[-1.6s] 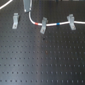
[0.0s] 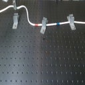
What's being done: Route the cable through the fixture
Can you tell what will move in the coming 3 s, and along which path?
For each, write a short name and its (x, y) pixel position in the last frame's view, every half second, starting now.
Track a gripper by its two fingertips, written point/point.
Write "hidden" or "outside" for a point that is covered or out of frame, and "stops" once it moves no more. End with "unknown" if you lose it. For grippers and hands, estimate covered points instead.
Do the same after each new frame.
white cable: (35, 25) (35, 25) (36, 25) (37, 25) (37, 25) (38, 25) (40, 25)
robot gripper: (15, 10)/(16, 9) (14, 11)/(15, 10) (12, 13)/(14, 12) (12, 15)/(13, 13) (11, 17)/(13, 15) (10, 18)/(12, 16) (9, 18)/(11, 17)

